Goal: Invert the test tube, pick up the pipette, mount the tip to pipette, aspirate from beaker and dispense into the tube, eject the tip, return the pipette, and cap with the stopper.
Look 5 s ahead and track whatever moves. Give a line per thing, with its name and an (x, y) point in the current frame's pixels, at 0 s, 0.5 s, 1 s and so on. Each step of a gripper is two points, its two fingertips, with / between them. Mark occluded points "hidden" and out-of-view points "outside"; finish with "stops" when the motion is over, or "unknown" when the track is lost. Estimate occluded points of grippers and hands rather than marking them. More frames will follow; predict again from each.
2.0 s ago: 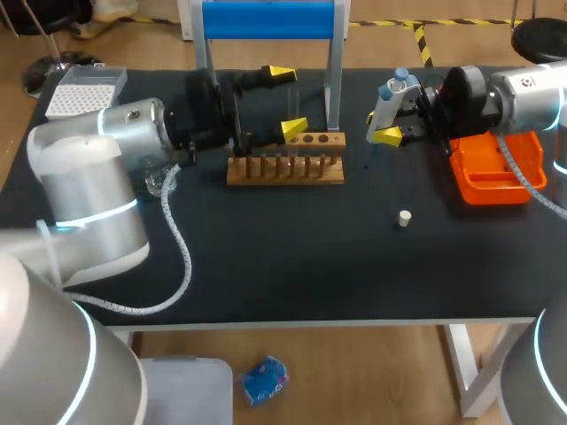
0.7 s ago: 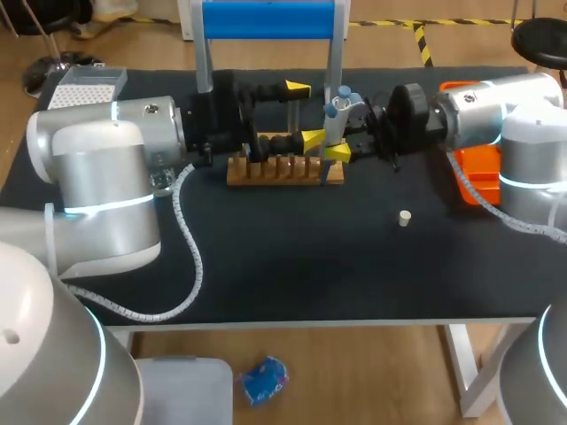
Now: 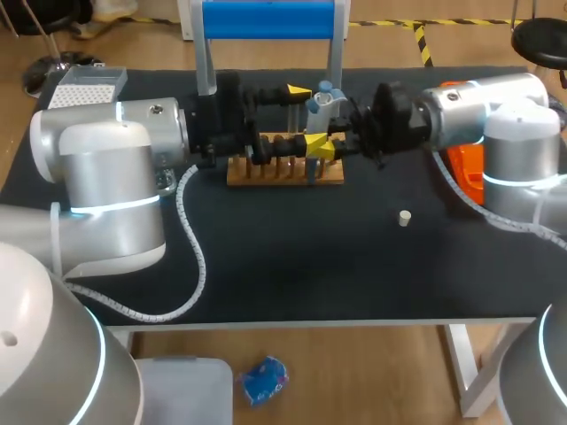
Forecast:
white and blue pipette: (319, 124) (316, 123) (314, 123) (313, 123) (309, 117) (297, 105) (281, 98) (266, 89) (254, 76) (234, 53) (224, 41)
robot's left gripper: (313, 96)/(326, 134) (313, 100)/(325, 132) (315, 107)/(323, 127) (318, 113)/(322, 124) (310, 105)/(314, 115) (289, 80)/(295, 89) (284, 86)/(290, 95) (257, 67)/(264, 75) (258, 65)/(265, 72) (229, 34)/(238, 38) (219, 22)/(228, 25)
robot's right gripper: (305, 149)/(301, 138) (301, 147)/(297, 136) (299, 148)/(296, 137) (299, 149)/(295, 138) (305, 160)/(297, 134) (344, 157)/(332, 119) (350, 155)/(341, 117) (375, 135)/(370, 99) (376, 135)/(371, 99) (367, 107)/(373, 80) (345, 85)/(355, 63)

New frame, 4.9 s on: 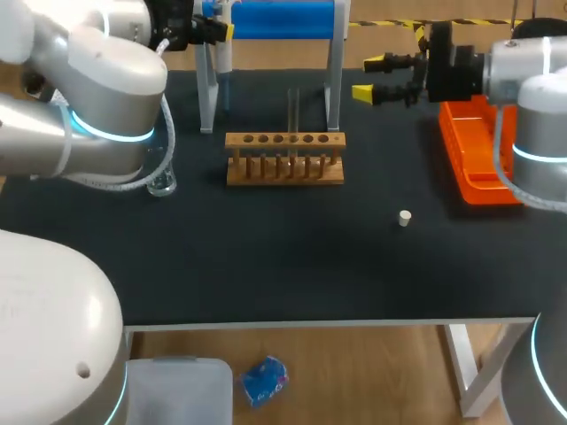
robot's left gripper: (221, 24)/(230, 27) (216, 17)/(225, 20) (221, 17)/(231, 20) (219, 15)/(229, 18) (218, 18)/(229, 20) (216, 14)/(227, 15) (219, 9)/(230, 10) (217, 10)/(228, 11) (214, 11)/(225, 12) (213, 11)/(225, 12) (214, 17)/(225, 18)
robot's right gripper: (349, 89)/(359, 66) (324, 71)/(336, 51) (307, 63)/(322, 44) (307, 59)/(322, 39) (293, 50)/(310, 33) (283, 44)/(301, 27) stops

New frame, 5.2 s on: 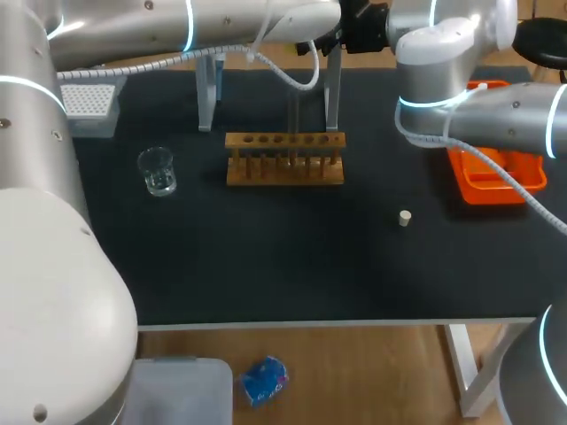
robot's left gripper: (214, 19)/(225, 20) (215, 25)/(226, 26) (215, 27)/(227, 28) (210, 27)/(229, 29) (212, 27)/(232, 28) (213, 31)/(240, 34) (217, 38)/(242, 45) (223, 36)/(255, 58) (222, 36)/(253, 60) (237, 40)/(258, 74) (245, 48)/(261, 78)
robot's right gripper: (283, 44)/(301, 28) (283, 44)/(301, 28) (283, 44)/(301, 28) (283, 44)/(301, 28) (283, 44)/(301, 28) (283, 44)/(301, 28) (281, 41)/(297, 22) (307, 44)/(319, 23) (314, 45)/(326, 24) (339, 68)/(347, 44) (360, 84)/(366, 58)

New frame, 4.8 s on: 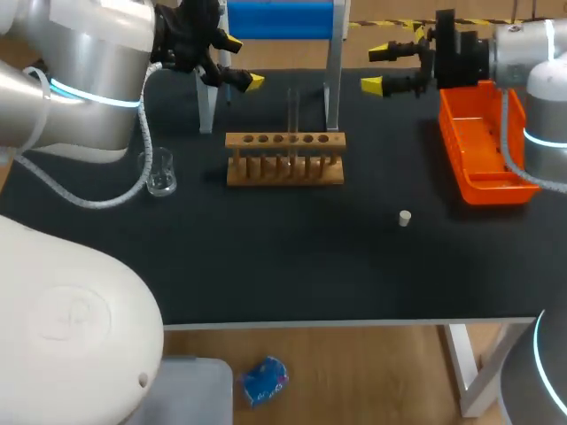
robot's left gripper: (242, 48)/(261, 78) (247, 49)/(258, 77) (249, 53)/(263, 77) (259, 62)/(275, 90) (274, 70)/(286, 99) (280, 79)/(292, 106) stops
robot's right gripper: (358, 83)/(364, 58) (360, 83)/(366, 58) (366, 90)/(372, 65) (385, 115)/(394, 91) (397, 137)/(406, 113) (401, 148)/(411, 124) (404, 152)/(415, 127) (411, 195)/(430, 168) (406, 216)/(426, 191) (401, 219)/(415, 200) (396, 218)/(407, 203)

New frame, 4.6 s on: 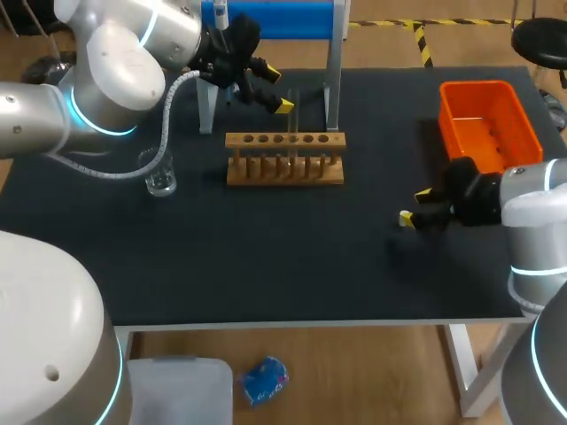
small white stopper: (405, 218) (405, 218) (405, 218) (405, 218) (405, 218) (405, 218) (403, 208) (399, 183) (396, 130) (358, 84) (337, 77)
robot's right gripper: (400, 218)/(413, 201) (395, 217)/(405, 204) (394, 218)/(402, 207) (395, 217)/(402, 208) (396, 219)/(402, 211) (398, 217)/(402, 213) (399, 217)/(403, 213) (393, 186)/(396, 181) (393, 126)/(394, 121) (354, 83)/(354, 78) (321, 70)/(321, 65)

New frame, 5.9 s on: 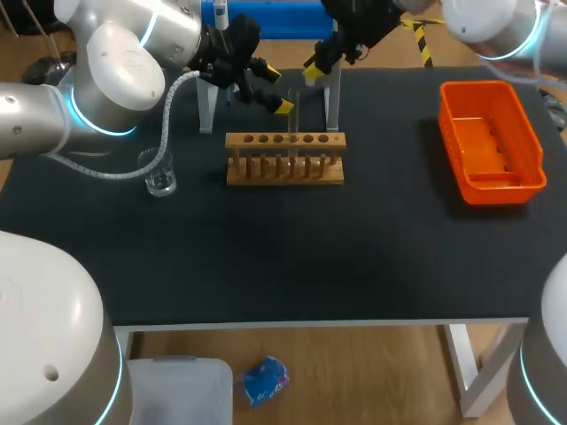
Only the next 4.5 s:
small white stopper: (310, 78) (296, 81) (293, 86) (293, 87) stops
robot's right gripper: (304, 77)/(304, 71) (290, 81)/(289, 75) (286, 86)/(285, 82) (287, 84)/(287, 80) (288, 90)/(288, 85) (288, 93)/(288, 88) (288, 95)/(289, 90) (291, 110)/(292, 89) (298, 108)/(301, 81) (321, 113)/(322, 83)

